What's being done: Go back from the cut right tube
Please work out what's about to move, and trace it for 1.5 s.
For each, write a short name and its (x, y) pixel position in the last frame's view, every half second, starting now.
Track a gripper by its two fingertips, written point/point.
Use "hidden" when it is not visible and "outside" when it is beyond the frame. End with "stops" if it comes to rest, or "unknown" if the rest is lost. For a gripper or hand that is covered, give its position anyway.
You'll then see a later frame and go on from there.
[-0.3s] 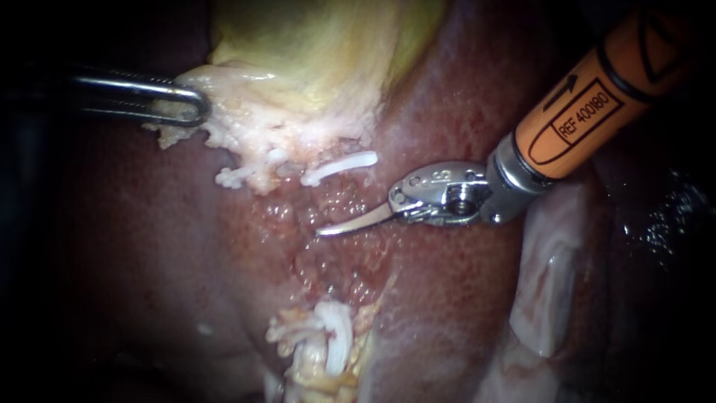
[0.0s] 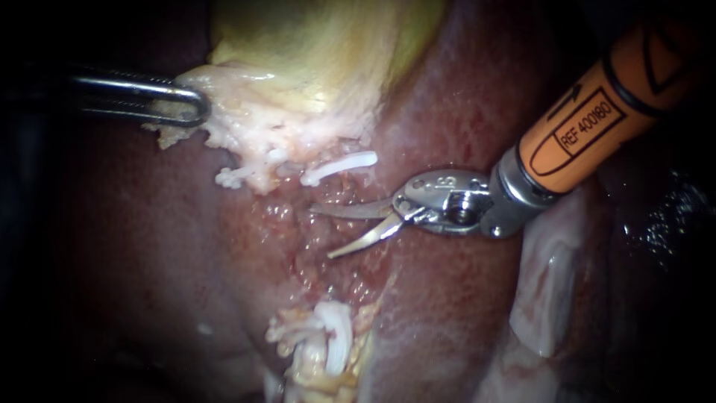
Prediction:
right gripper (curved scissors): (310, 208)/(328, 256) (330, 217)/(341, 266) (427, 195)/(431, 259) (454, 184)/(453, 251)

